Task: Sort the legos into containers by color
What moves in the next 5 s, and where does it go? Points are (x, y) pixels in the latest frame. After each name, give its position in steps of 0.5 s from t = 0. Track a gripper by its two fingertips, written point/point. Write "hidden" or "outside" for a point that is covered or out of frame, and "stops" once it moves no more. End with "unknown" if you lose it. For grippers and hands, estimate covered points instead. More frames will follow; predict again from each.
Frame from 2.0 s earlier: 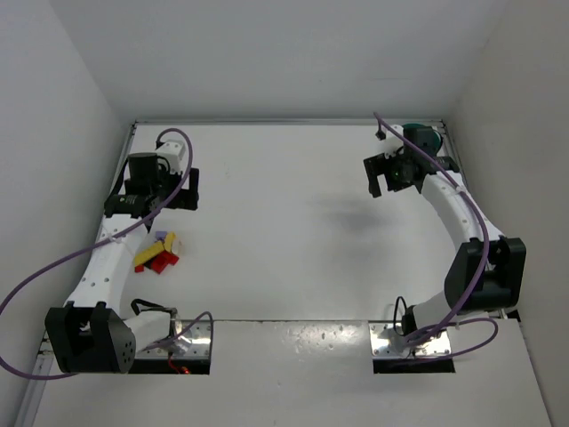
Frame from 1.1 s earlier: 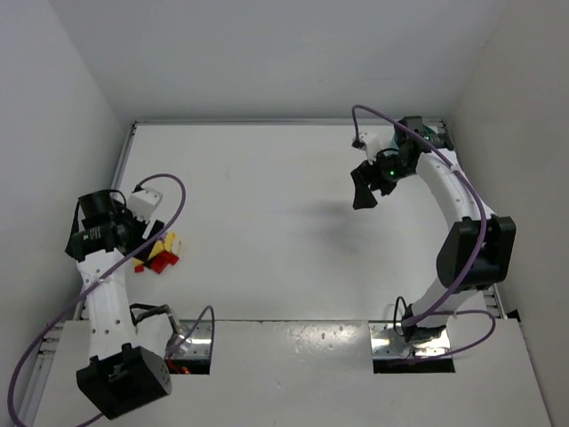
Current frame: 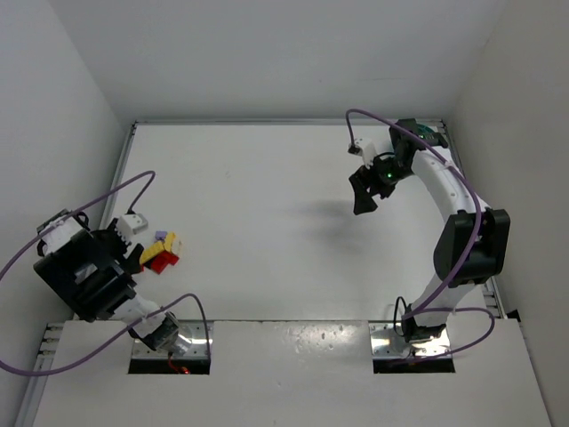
long yellow lego brick: (148, 254) (148, 254) (148, 254) (149, 236) (150, 217) (196, 200) (265, 186) (278, 177) (285, 179) (286, 180) (299, 174)
robot's left gripper: (127, 253)/(141, 270) (133, 248)/(144, 264) (141, 246)/(150, 261) (145, 252)/(149, 259) (140, 235)/(145, 243) (190, 197)/(195, 208) (269, 189)/(274, 198) (273, 178)/(279, 187) (279, 181)/(284, 191) (280, 182)/(285, 192) (273, 174)/(288, 200)
robot's right gripper: (355, 212)/(369, 195) (356, 216)/(370, 199) (356, 217)/(371, 201) (357, 218)/(372, 201) (352, 216)/(366, 201) (330, 180)/(343, 177) (305, 161)/(316, 160) (292, 171)/(304, 171) (287, 172)/(293, 173) (286, 177)/(289, 177) (295, 179)/(296, 179)

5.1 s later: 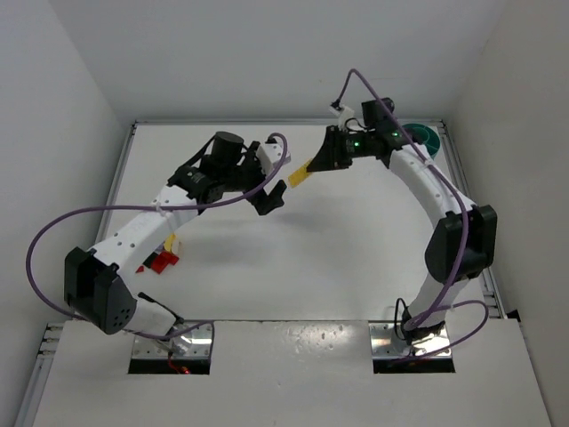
long yellow lego brick: (302, 173) (395, 129) (426, 129) (424, 131) (419, 136) (421, 136) hidden hidden hidden hidden hidden
cream lego brick: (177, 246) (177, 246) (177, 246) (177, 246) (177, 246) (177, 246) (177, 246) (177, 246) (185, 245) (192, 242) (194, 243)
robot's left gripper: (269, 176)/(284, 202) (238, 171)/(260, 194) (230, 171)/(253, 192) (227, 172)/(252, 192) (203, 177)/(231, 191) (164, 224)/(188, 233) (161, 238)/(175, 243) (158, 242)/(172, 247) (166, 242)/(180, 248) (173, 241)/(185, 246) (179, 244)/(185, 246)
robot's right gripper: (309, 169)/(311, 169) (411, 117)/(414, 117) (427, 122)/(431, 122) (424, 127)/(428, 128) (417, 127)/(431, 128) (393, 136)/(406, 135) (374, 161)/(385, 160) (374, 158)/(385, 157) (374, 158)/(385, 157) (374, 158)/(385, 157) (369, 163)/(380, 163)

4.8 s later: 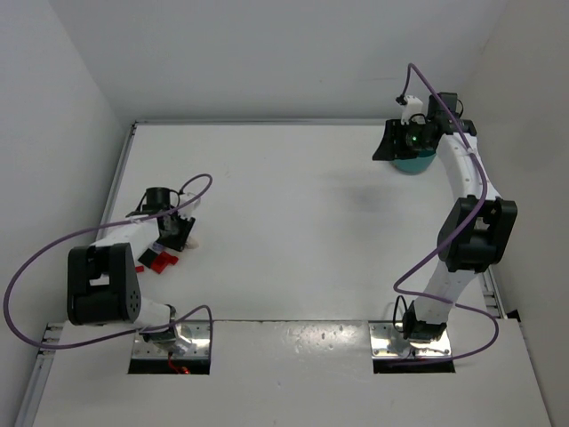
short yellow lego brick: hidden hidden hidden (254, 231) (255, 230) (256, 229) (267, 219) (356, 146) (414, 119) (423, 125) (420, 133)
robot's left gripper: (174, 243)/(184, 247) (184, 234)/(191, 237) (227, 229)/(231, 235) (252, 230)/(254, 235) (255, 230)/(256, 235) (255, 230)/(256, 236) (249, 223)/(255, 244) (226, 204)/(244, 221) (215, 192)/(238, 207) stops
robot's right gripper: (374, 158)/(385, 157) (353, 188)/(361, 191) (311, 192)/(314, 186) (274, 219)/(273, 208) (264, 231)/(261, 219) (258, 227)/(257, 223) (267, 214)/(268, 212) (368, 138)/(371, 136) (419, 113)/(423, 112) (428, 116)/(431, 115) (424, 128)/(427, 127)

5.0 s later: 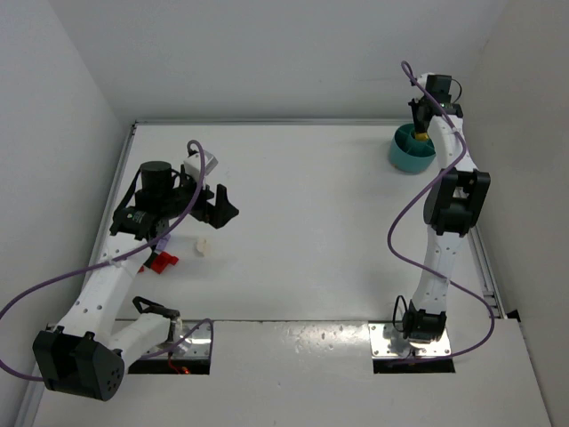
lavender lego brick: (158, 245) (158, 245) (158, 245) (158, 245) (160, 243) (174, 235) (219, 215) (229, 211) (231, 211) (234, 213) (238, 215)
robot's left gripper: (215, 195)/(238, 210) (205, 193)/(231, 205) (158, 210)/(184, 213) (147, 235)/(169, 240) (156, 243)/(167, 246) (167, 223)/(176, 226) (218, 210)/(224, 217) (228, 208)/(234, 216) stops
robot's right gripper: (423, 128)/(426, 127) (413, 130)/(429, 126) (383, 135)/(398, 130) (345, 183)/(357, 178) (339, 184)/(351, 179) (318, 195)/(327, 193) (270, 187)/(278, 190) (239, 203)/(245, 208) (230, 210)/(237, 215) (229, 211)/(234, 214) (226, 210)/(230, 216)

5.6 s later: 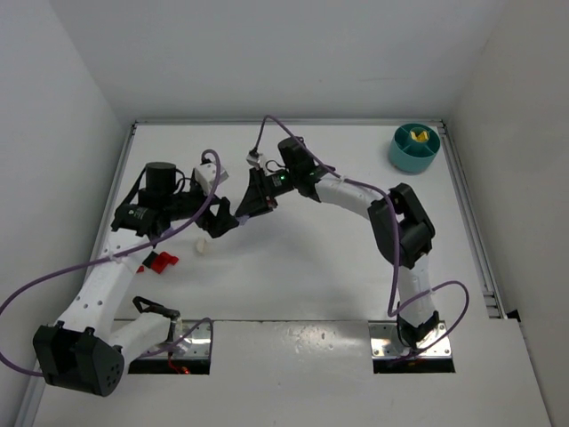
lavender lego brick: (243, 218) (319, 161) (394, 136) (414, 139) (417, 145) (416, 151) hidden hidden hidden hidden hidden
robot's left gripper: (222, 202)/(239, 222) (201, 196)/(226, 213) (190, 199)/(219, 211) (189, 200)/(218, 209) (185, 201)/(215, 206) (179, 201)/(211, 206) (154, 211)/(185, 217) (150, 227)/(178, 229) (158, 228)/(179, 229) (152, 220)/(171, 228) (166, 227)/(175, 235)
robot's right gripper: (237, 214)/(240, 216) (342, 138)/(347, 138) (399, 128)/(406, 127) (412, 135)/(419, 135) (413, 144)/(420, 144) (413, 144)/(426, 144) (391, 149)/(403, 149) (376, 162)/(387, 162) stops

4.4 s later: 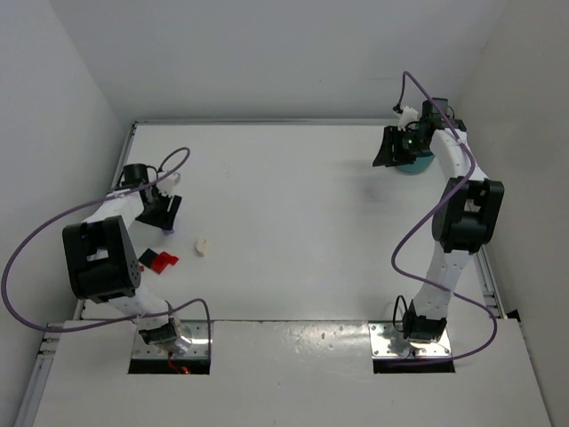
lavender lego brick: (168, 230) (168, 230) (170, 232) (195, 221) (230, 205) (237, 201) (238, 206) (249, 206) (360, 152) (409, 135) (417, 146)
robot's left gripper: (152, 221)/(172, 228) (164, 226)/(175, 234) (168, 231)/(175, 236) (188, 205)/(195, 211) (232, 203)/(238, 212) (235, 199)/(242, 208) (236, 203)/(242, 211) (224, 194)/(244, 215) (201, 194)/(227, 211) (198, 196)/(225, 211) (199, 199)/(225, 214)
robot's right gripper: (374, 165)/(385, 165) (374, 165)/(385, 165) (374, 165)/(384, 165) (330, 179)/(338, 180) (257, 186)/(264, 186) (240, 199)/(247, 199) (232, 206)/(239, 207) (244, 203)/(247, 203) (370, 147)/(376, 147) (408, 133)/(414, 132) (414, 142)/(420, 141)

